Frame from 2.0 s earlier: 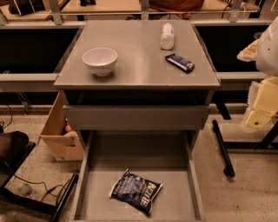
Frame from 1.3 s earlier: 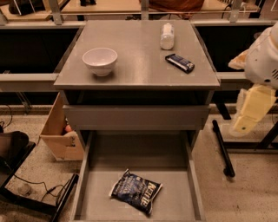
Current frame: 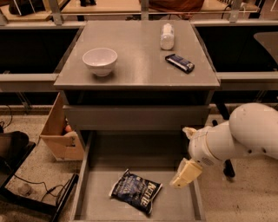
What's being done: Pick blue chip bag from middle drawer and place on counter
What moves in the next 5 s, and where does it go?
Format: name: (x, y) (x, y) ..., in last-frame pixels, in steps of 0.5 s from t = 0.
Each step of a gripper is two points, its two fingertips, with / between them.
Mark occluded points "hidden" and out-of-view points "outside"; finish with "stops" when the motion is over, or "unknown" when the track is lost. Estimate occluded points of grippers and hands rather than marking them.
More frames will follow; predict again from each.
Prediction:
blue chip bag: (136, 191) (136, 191) (136, 191) (136, 191) (136, 191) (136, 191) (136, 191) (135, 191) (136, 186) (140, 175) (149, 156)
robot gripper: (174, 185)/(184, 129) (172, 179)/(184, 125) (163, 186)/(175, 134) (149, 200)/(161, 151) (143, 214)/(151, 168) (141, 212)/(148, 167) (136, 206)/(141, 166) (133, 199)/(137, 174) (135, 191)/(139, 173) (141, 178)/(143, 165) (149, 159)/(152, 146)

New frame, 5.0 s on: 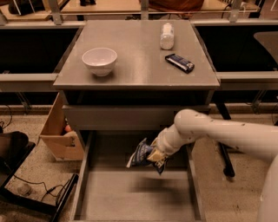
blue chip bag: (149, 156) (163, 133) (169, 126) (170, 126) (170, 123) (177, 102) (189, 70) (196, 47) (196, 45) (176, 32) (153, 20)
robot gripper: (149, 159)/(152, 146) (163, 135)/(166, 121) (169, 128)/(171, 114) (169, 128)/(171, 113) (168, 126)/(170, 111) (175, 105)/(176, 90) (186, 76)/(187, 61) (192, 54)/(192, 40) (192, 51)/(192, 38) (173, 38)/(174, 25) (151, 24)/(154, 13)

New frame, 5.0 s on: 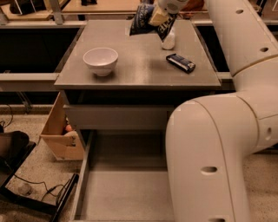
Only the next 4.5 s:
blue chip bag: (153, 20) (129, 18) (113, 19) (113, 26) (119, 32) (118, 33) (119, 33) (118, 35) (118, 37) (118, 38)
robot gripper: (151, 24)/(154, 13) (127, 22)/(131, 11) (111, 22)/(115, 11) (111, 30)/(114, 19) (115, 35)/(117, 25) (115, 36)/(117, 25) (115, 36)/(117, 25) (113, 40)/(117, 25) (111, 44)/(117, 24) (110, 46)/(116, 24)

